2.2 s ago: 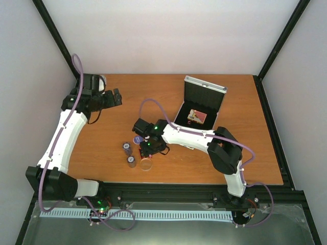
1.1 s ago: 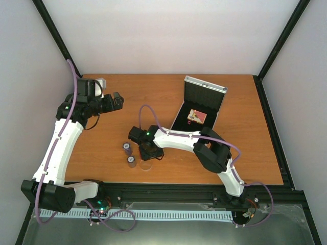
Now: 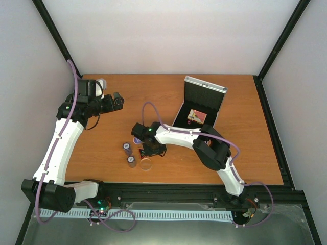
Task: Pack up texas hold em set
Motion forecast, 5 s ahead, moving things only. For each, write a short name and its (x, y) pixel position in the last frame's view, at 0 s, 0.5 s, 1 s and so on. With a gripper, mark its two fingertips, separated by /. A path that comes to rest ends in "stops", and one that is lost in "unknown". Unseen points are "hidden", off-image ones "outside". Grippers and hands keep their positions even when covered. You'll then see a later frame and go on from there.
robot's right gripper: (153, 153)/(157, 152) (174, 134)/(178, 134) (192, 127)/(194, 127) (193, 123)/(196, 123) (194, 122)/(196, 123) (192, 122)/(198, 123) (192, 119)/(200, 120) (172, 125)/(184, 124) (148, 154)/(163, 147) (139, 170)/(154, 159) (137, 171)/(152, 159)

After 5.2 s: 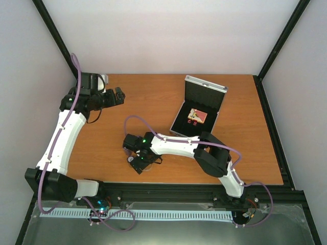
clear round dealer button: (146, 164) (146, 164) (152, 159) (164, 146) (176, 139) (188, 132) stops
robot's right gripper: (138, 170)/(153, 158) (141, 169)/(151, 161) (148, 165)/(157, 158) (162, 142)/(172, 138) (177, 127)/(188, 124) (186, 128)/(196, 126) (184, 131)/(195, 129) (180, 133)/(196, 130) (174, 125)/(190, 122) (172, 137)/(187, 134) (172, 136)/(187, 133)

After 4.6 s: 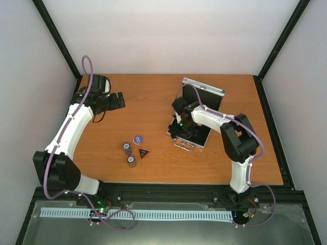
black and red triangular marker: (144, 153) (144, 153) (144, 153) (144, 153) (144, 153) (144, 153) (144, 153) (144, 153) (144, 153) (145, 153) (156, 144)
robot's left gripper: (105, 106)/(124, 101) (105, 107)/(124, 102) (105, 107)/(123, 101) (105, 107)/(123, 101) (104, 102)/(123, 97) (102, 93)/(121, 88) (102, 94)/(121, 89) (103, 95)/(122, 90) stops
robot's right gripper: (172, 137)/(187, 134) (172, 136)/(187, 132) (177, 134)/(193, 131) (174, 135)/(190, 132) (161, 132)/(176, 125) (141, 147)/(156, 138) (137, 153)/(152, 144) (137, 157)/(152, 147) (140, 158)/(153, 149) (143, 157)/(153, 150) (153, 150)/(163, 144)

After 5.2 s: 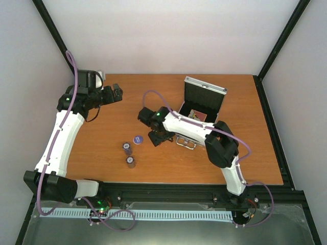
black and red triangular marker: (160, 140) (180, 132) (191, 131) (192, 130) (192, 130) (192, 131) (192, 131) (192, 131) (192, 131) hidden hidden
robot's right gripper: (157, 143)/(168, 136) (177, 134)/(188, 130) (187, 131)/(198, 127) (189, 132)/(200, 128) (186, 133)/(201, 128) (182, 133)/(197, 129) (180, 128)/(195, 125) (156, 122)/(170, 116) (141, 133)/(154, 126) (133, 139)/(145, 132) (131, 141)/(143, 134)

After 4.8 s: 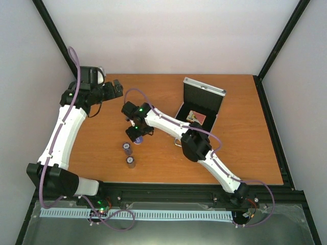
blue round blind button: (138, 139) (138, 139) (138, 139) (139, 139) (148, 138) (163, 133) (180, 126) (190, 121) (195, 117) stops
robot's right gripper: (132, 141)/(145, 134) (132, 143)/(143, 136) (135, 144)/(145, 137) (137, 143)/(143, 138) (145, 141)/(152, 136) (157, 134)/(164, 130) (173, 125)/(181, 122) (186, 121)/(194, 118) (192, 117)/(199, 115) (189, 119)/(202, 115) (177, 122)/(191, 116)

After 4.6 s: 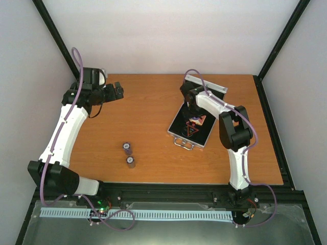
robot's left gripper: (104, 95)/(123, 90) (103, 96)/(123, 90) (98, 87)/(118, 80) (88, 80)/(108, 72) (82, 80)/(104, 72) (83, 82)/(105, 74) (84, 85)/(105, 77) (86, 86)/(107, 79) (92, 87)/(113, 80) (93, 87)/(114, 79) (96, 86)/(116, 79)
robot's right gripper: (188, 119)/(202, 115) (172, 125)/(186, 118) (141, 152)/(154, 141) (124, 167)/(135, 156) (124, 169)/(134, 159) (129, 167)/(136, 160) (134, 165)/(139, 159) (149, 141)/(155, 135) (173, 119)/(179, 114) (179, 112)/(184, 107) (181, 111)/(186, 106)

